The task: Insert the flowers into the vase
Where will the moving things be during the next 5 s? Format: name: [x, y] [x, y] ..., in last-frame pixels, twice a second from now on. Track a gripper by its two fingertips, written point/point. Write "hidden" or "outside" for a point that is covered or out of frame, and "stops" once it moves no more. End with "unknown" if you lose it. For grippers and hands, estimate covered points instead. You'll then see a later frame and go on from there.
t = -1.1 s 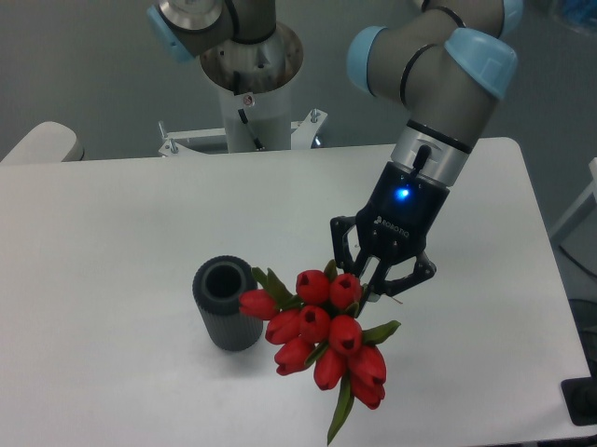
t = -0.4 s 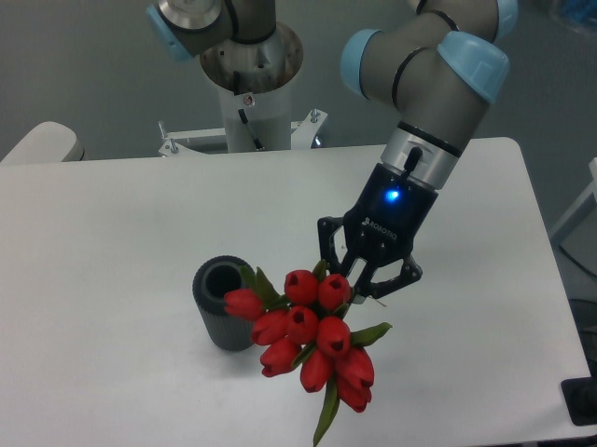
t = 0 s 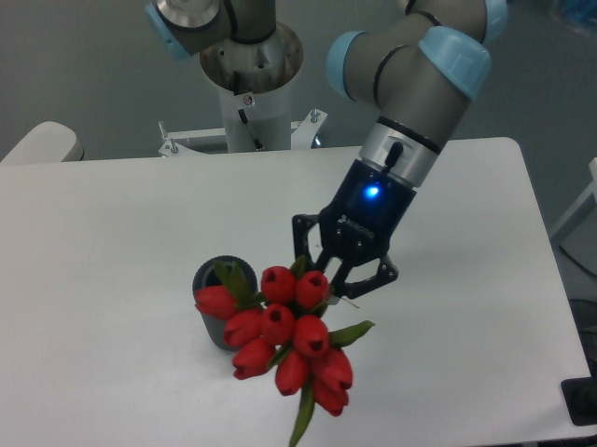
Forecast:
red tulip bouquet: [287, 332] [232, 296] [199, 264] [190, 244] [181, 241] [179, 246] [177, 251] [177, 261] [182, 277] [192, 278] [196, 284]
gripper: [316, 318]/[302, 309] [251, 303]/[239, 293] [218, 282]/[208, 271] [215, 272]/[206, 261] [209, 271]/[200, 261] [198, 272]/[191, 262] [204, 278]/[197, 269] [207, 282]/[199, 272] [209, 286]/[197, 269] [220, 291]/[199, 263] [237, 294]/[205, 254]

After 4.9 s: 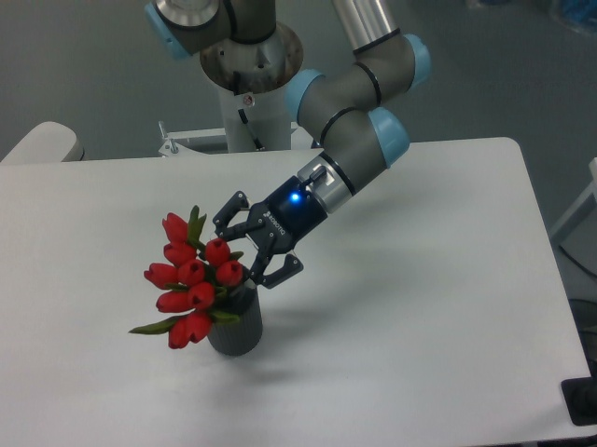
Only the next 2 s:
gripper: [232, 293]/[205, 258] [261, 291]/[222, 247] [335, 272]/[287, 237] [444, 265]/[386, 241] [501, 272]/[440, 249]

